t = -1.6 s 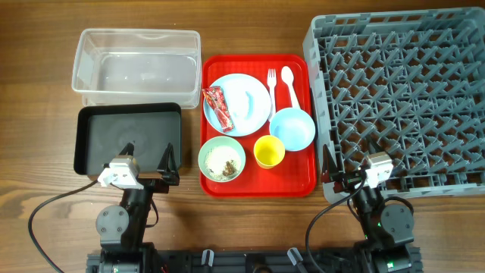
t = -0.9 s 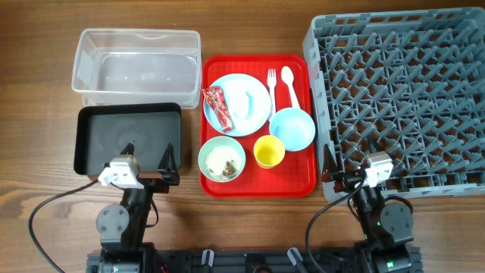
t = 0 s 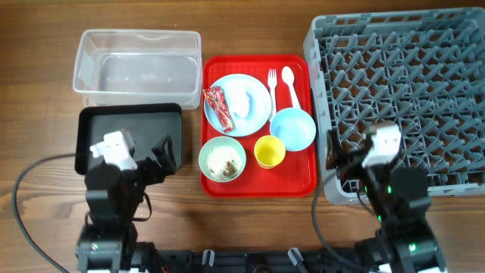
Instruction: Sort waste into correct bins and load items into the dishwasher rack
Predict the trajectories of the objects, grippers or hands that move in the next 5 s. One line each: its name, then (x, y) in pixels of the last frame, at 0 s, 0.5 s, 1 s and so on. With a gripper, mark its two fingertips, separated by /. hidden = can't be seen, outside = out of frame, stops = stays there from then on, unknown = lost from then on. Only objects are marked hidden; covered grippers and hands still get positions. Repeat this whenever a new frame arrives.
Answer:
crumpled white napkin: (239, 102) (239, 102) (239, 102) (239, 102) (240, 103) hidden hidden (183, 80) stops
robot's left gripper: (134, 147)/(168, 140) (138, 132)/(172, 120) (214, 77)/(248, 77) (229, 89)/(259, 88) (240, 102)/(250, 102) (244, 91)/(244, 91) (166, 60)/(185, 53) (228, 99)/(251, 98) (215, 117)/(237, 113) (224, 112)/(224, 112) (169, 59)/(169, 59)
robot's right gripper: (329, 132)/(371, 124) (307, 119)/(343, 110) (355, 122)/(394, 138) (371, 123)/(409, 136) stops

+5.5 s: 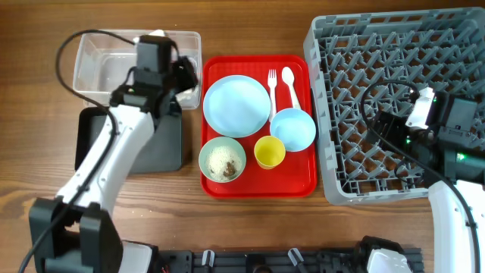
yellow cup: (269, 152) (269, 152) (269, 149) (268, 146) (277, 118) (286, 90) (293, 89) (298, 98) (293, 129) (286, 177) (294, 177)
robot's left gripper: (172, 74)/(191, 67) (255, 134)/(281, 138) (257, 142)/(257, 142) (256, 144)/(256, 144) (250, 76)/(250, 76) (276, 91)/(276, 91) (271, 103)/(271, 103) (283, 107)/(283, 107) (283, 104)/(283, 103) (262, 104)/(267, 100) (266, 138)/(285, 149)
robot's right gripper: (370, 123)/(408, 136) (370, 123)/(408, 136) (369, 123)/(408, 136) (369, 123)/(408, 136) (322, 119)/(335, 106) (300, 106)/(302, 80) (302, 117)/(298, 84) (303, 109)/(299, 82) (302, 105)/(299, 85) (300, 94)/(301, 79) (322, 91)/(348, 94)

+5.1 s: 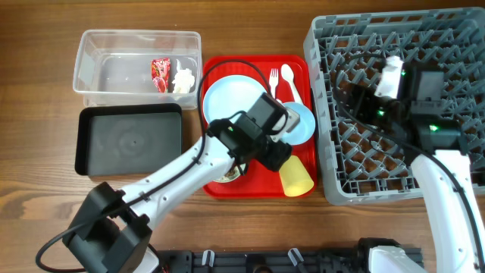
yellow cup: (296, 177) (303, 170) (306, 164) (292, 141) (268, 106) (258, 77) (275, 83) (281, 87) (284, 88) (283, 89) (302, 86)
robot's left gripper: (270, 142)/(288, 156) (287, 158)/(303, 182) (294, 159)/(304, 186) (298, 151)/(298, 151) (256, 106)/(256, 106) (247, 81)/(247, 81) (271, 94)/(271, 94) (272, 92)/(272, 92) (273, 93)/(273, 92) (272, 93)/(273, 91) (213, 97)/(225, 90)
robot's right gripper: (337, 94)/(367, 101) (369, 103)/(403, 118) (369, 104)/(404, 119) (368, 105)/(404, 120) (359, 99)/(396, 111) (300, 106)/(309, 93) (281, 104)/(280, 86) (282, 102)/(280, 84) (282, 98)/(280, 82) (282, 98)/(280, 84) (289, 98)/(304, 95)

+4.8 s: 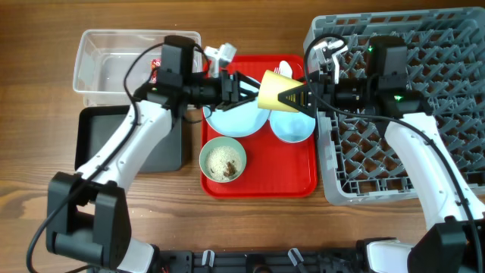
yellow cup: (281, 92) (354, 92) (458, 116) (480, 134) (476, 140) (474, 141) hidden (476, 143) stops
light blue bowl: (293, 121) (293, 121) (293, 121) (293, 121) (293, 121) (293, 121) (293, 121) (293, 121) (293, 122) (290, 127) (307, 115)
robot's left gripper: (255, 96)/(263, 91) (155, 100)/(172, 91) (151, 101)/(168, 92) (151, 102)/(168, 93) (151, 102)/(168, 93) (148, 104)/(171, 92) stops
robot's right gripper: (279, 97)/(284, 89) (372, 68)/(396, 75) (482, 93)/outside (483, 122)/outside outside (472, 90)/outside (311, 72)/(349, 76) (280, 128)/(315, 137) (285, 135)/(314, 147) (298, 143)/(306, 146) (300, 125)/(300, 125)

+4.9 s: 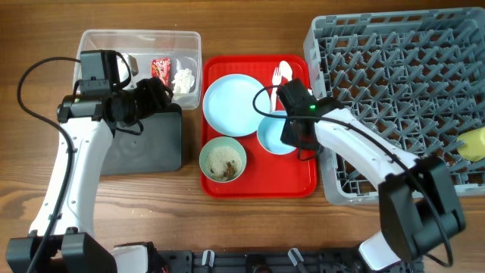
light blue bowl: (280, 133) (416, 42) hidden hidden hidden (463, 99) (468, 99) (477, 100) stops
grey dishwasher rack: (403, 105) (403, 105) (403, 105) (403, 105) (403, 105) (403, 105) (408, 105) (416, 105) stops
robot's right gripper: (301, 140)/(301, 140) (444, 14)/(444, 14) outside outside (455, 53)/(477, 52) (300, 91)/(301, 91) (328, 94)/(329, 94) (320, 86)/(332, 86) (292, 54)/(313, 49) (286, 84)/(307, 80) (284, 84)/(303, 81)

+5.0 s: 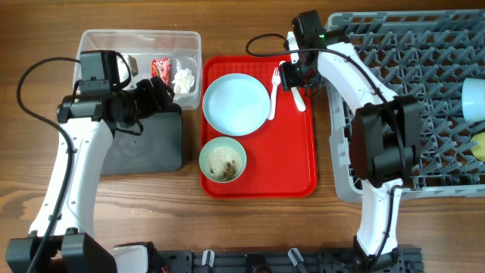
white plastic spoon: (293, 86) (293, 86) (299, 78) (306, 70) (322, 81) (350, 122) (351, 136) (348, 141) (348, 141) hidden hidden
robot's right gripper: (284, 84)/(303, 81) (292, 89)/(302, 88) (294, 86)/(299, 85) (294, 93)/(295, 92) (346, 83)/(347, 83) (354, 130)/(355, 131) (353, 133)/(360, 133) (287, 68)/(309, 67) (270, 80)/(291, 81) (269, 89)/(288, 91) (282, 96)/(285, 97)

